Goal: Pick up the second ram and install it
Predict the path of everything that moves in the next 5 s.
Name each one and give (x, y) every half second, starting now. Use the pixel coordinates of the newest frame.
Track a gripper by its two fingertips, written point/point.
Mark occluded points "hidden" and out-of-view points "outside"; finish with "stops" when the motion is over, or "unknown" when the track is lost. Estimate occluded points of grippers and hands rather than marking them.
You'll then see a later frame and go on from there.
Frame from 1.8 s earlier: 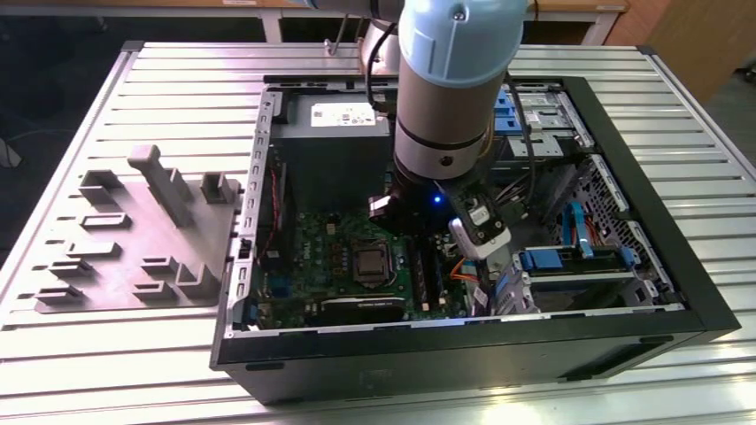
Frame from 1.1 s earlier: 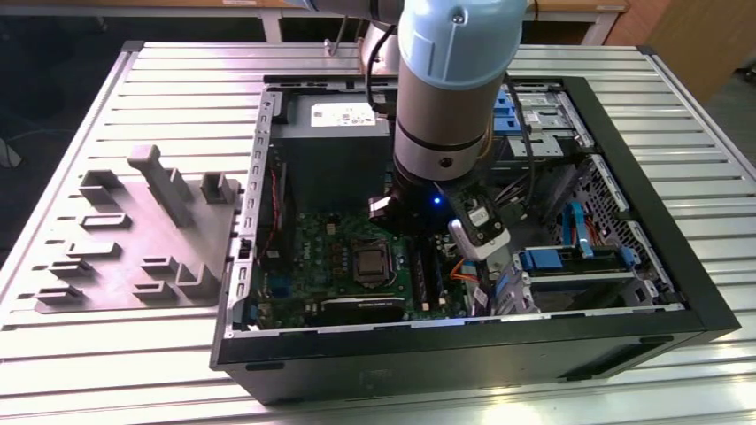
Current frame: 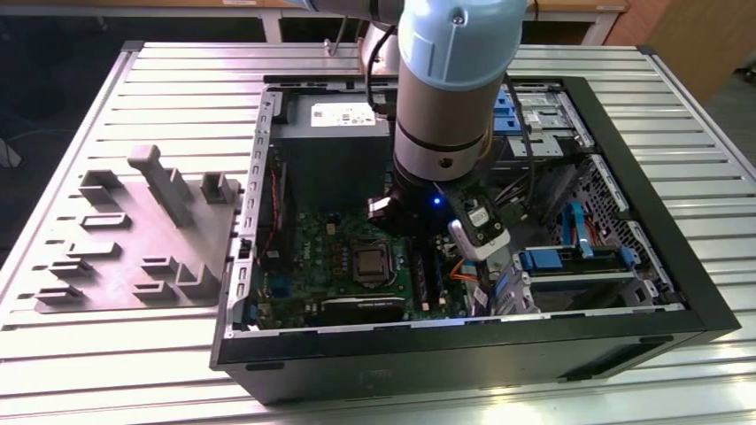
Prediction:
gripper: (421, 247)/(414, 247) (422, 244)/(415, 244) (423, 239)/(416, 240) (424, 236)/(417, 236) (424, 236)/(417, 236) (423, 236)/(418, 236) (420, 236)/(420, 236) (420, 236)/(420, 236) (420, 236)/(420, 236) (420, 234)/(420, 234) (419, 229)/(419, 229)

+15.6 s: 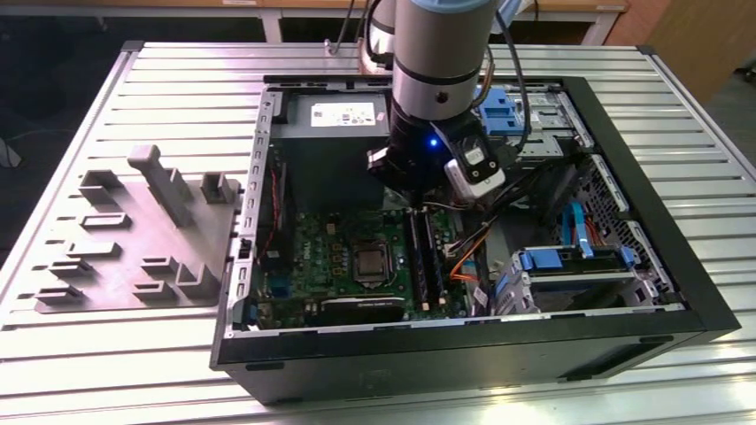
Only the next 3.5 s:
gripper: (416, 204)/(416, 204) (416, 206)/(416, 206) (417, 211)/(417, 211) (418, 216)/(418, 216) (418, 220)/(418, 220) (419, 224)/(419, 224) (420, 229)/(420, 229) (421, 233)/(420, 233)

